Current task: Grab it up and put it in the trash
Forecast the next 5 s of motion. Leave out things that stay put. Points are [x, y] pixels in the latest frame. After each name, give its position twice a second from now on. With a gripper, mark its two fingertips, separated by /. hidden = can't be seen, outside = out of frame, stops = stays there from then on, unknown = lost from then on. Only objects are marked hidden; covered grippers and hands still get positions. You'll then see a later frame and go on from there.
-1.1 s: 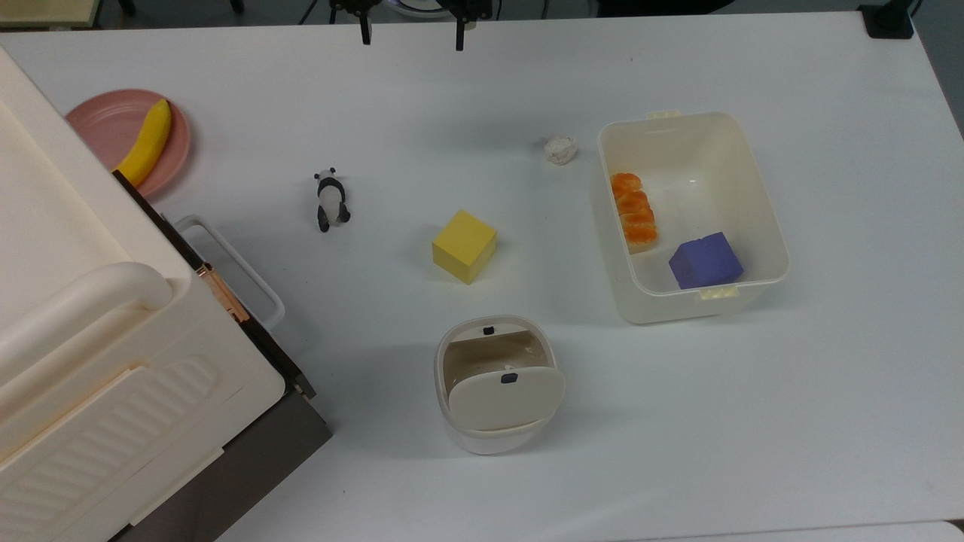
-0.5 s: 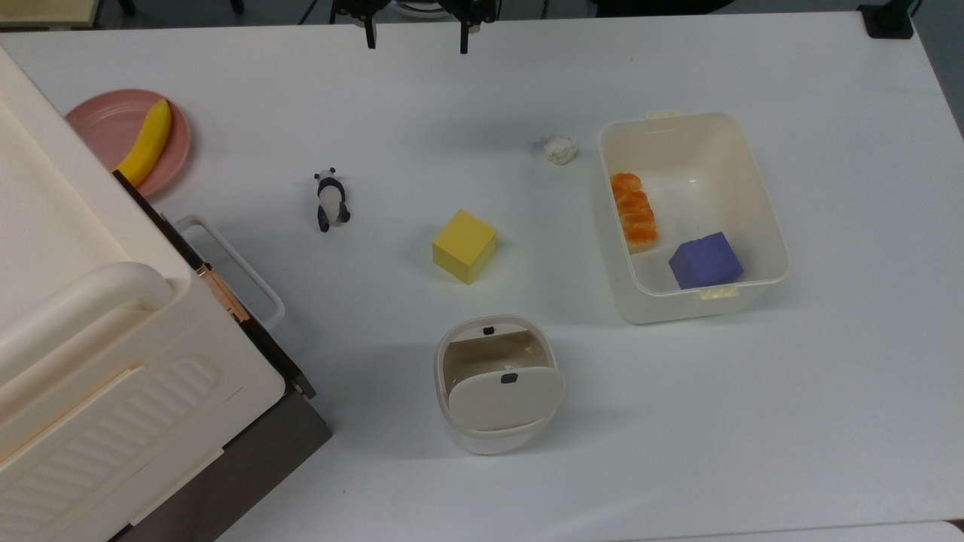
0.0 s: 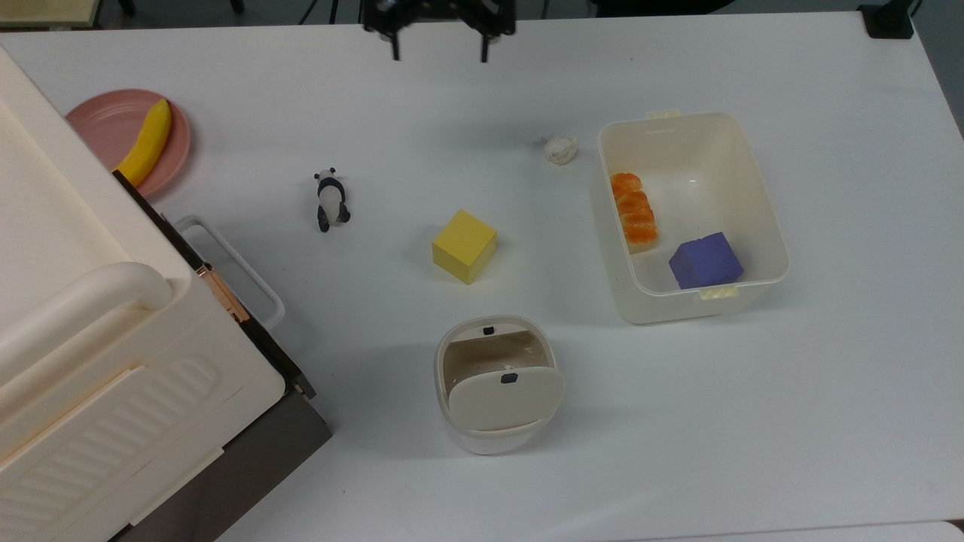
crumpled white paper ball: [560, 149] [560, 149] [560, 149] [560, 149] [560, 149] [560, 149] [560, 150] [562, 156] [560, 172] [547, 196] [517, 245]
gripper: [400, 54]/[479, 56] [475, 110]/[541, 101] [491, 110]/[543, 88] [511, 128]/[558, 104] [518, 145]/[565, 123] [528, 155]/[575, 134] [536, 155]/[578, 133] [550, 150]/[561, 145] [549, 172]/[557, 170] [535, 195]/[545, 192] [512, 241]/[523, 239]

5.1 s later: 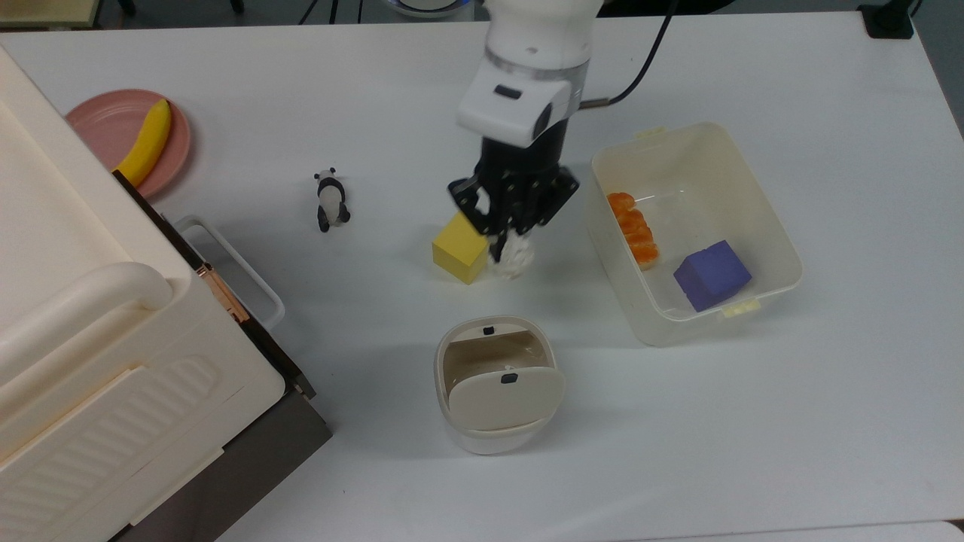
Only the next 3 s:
crumpled white paper ball: [512, 253] [479, 317] hidden hidden hidden hidden hidden
gripper: [502, 253]/[512, 251] [467, 315]/[478, 313] [487, 336]/[499, 333] [457, 334]/[525, 320] [392, 235]/[474, 233] [360, 62]/[442, 73] [385, 42]/[468, 45]

